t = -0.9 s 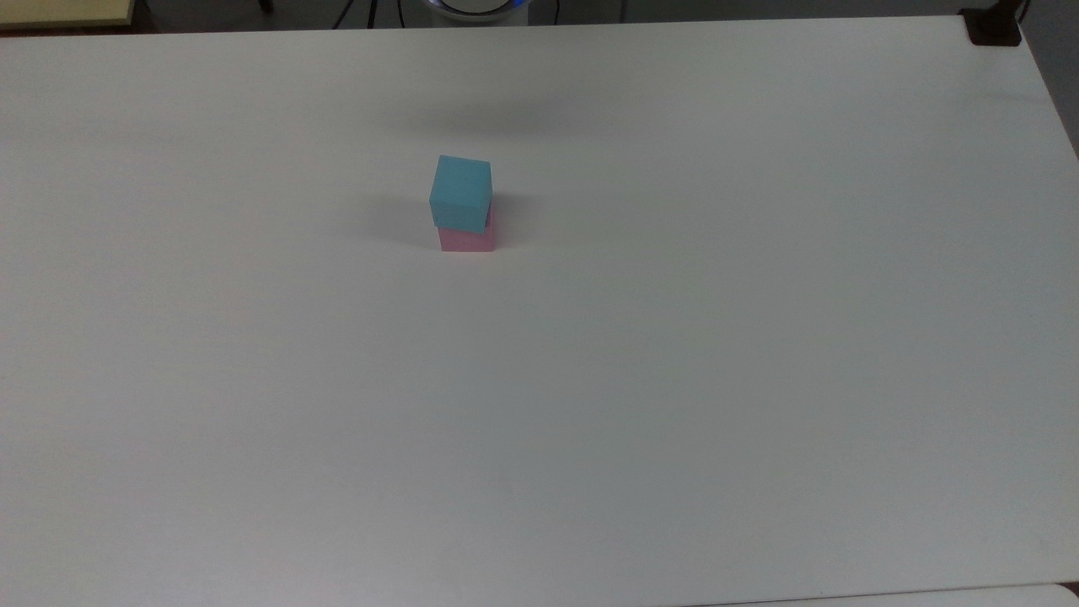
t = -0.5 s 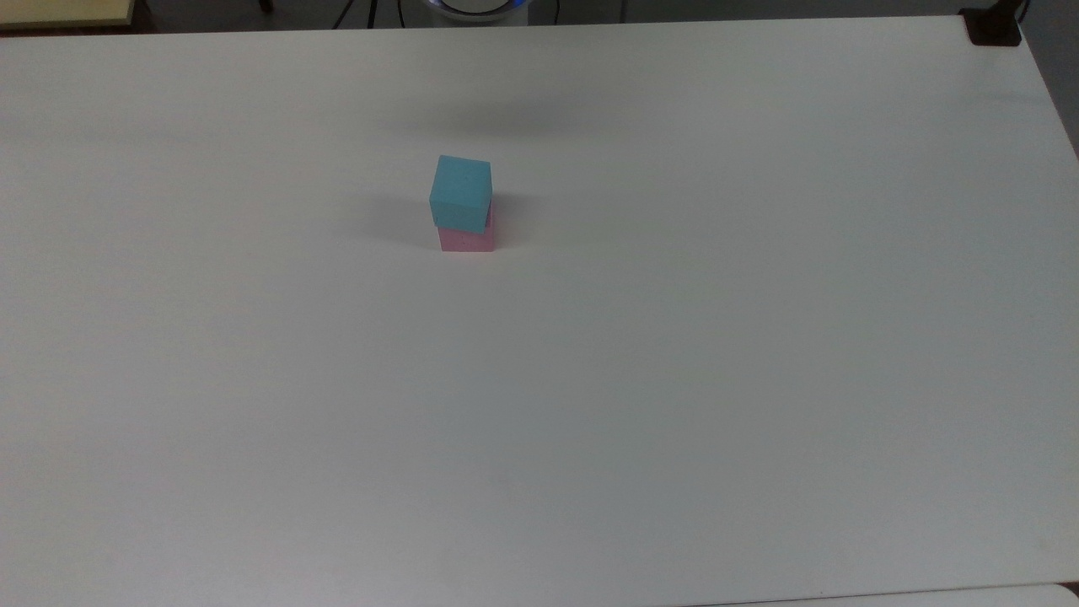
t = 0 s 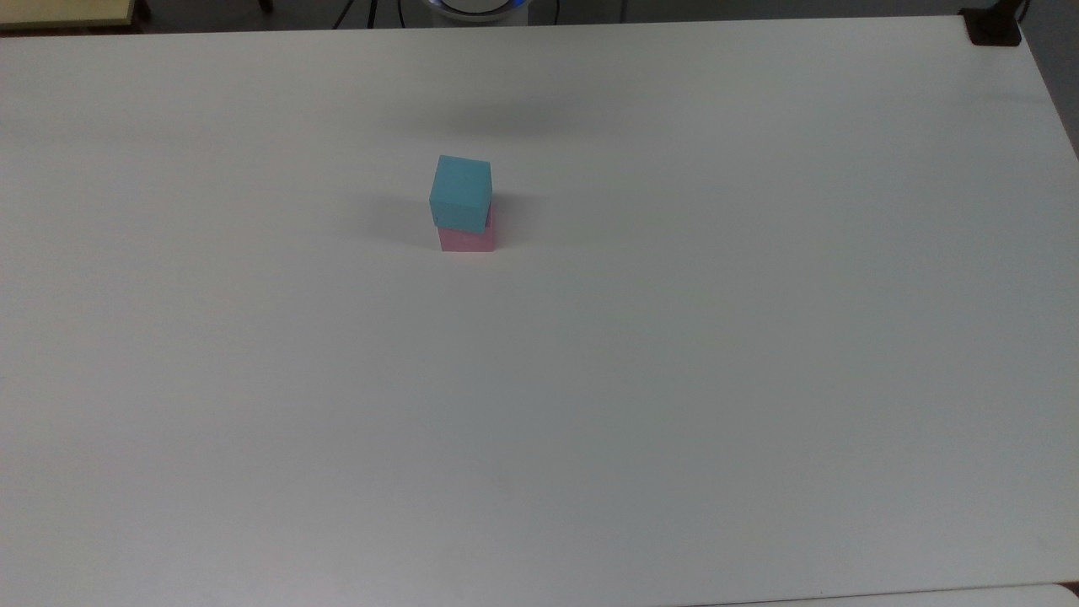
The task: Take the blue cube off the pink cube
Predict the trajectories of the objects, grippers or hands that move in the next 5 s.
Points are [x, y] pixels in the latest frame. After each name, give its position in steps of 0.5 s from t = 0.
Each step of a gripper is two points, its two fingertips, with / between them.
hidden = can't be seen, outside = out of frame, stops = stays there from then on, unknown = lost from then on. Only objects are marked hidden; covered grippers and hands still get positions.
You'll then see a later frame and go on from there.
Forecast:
blue cube: [462, 194] [462, 194] [462, 194] [462, 194] [462, 194] [454, 195] [410, 206] [354, 234] [341, 263] [344, 273] [344, 273]
black robot gripper: outside outside [322, 96]/[415, 98] [384, 144]/[470, 151] [402, 179]/[485, 190] [412, 201]/[479, 212] [376, 209]/[437, 220] [324, 238]/[380, 249] [298, 266]/[370, 271] [277, 228]/[365, 238] [274, 125]/[370, 145]

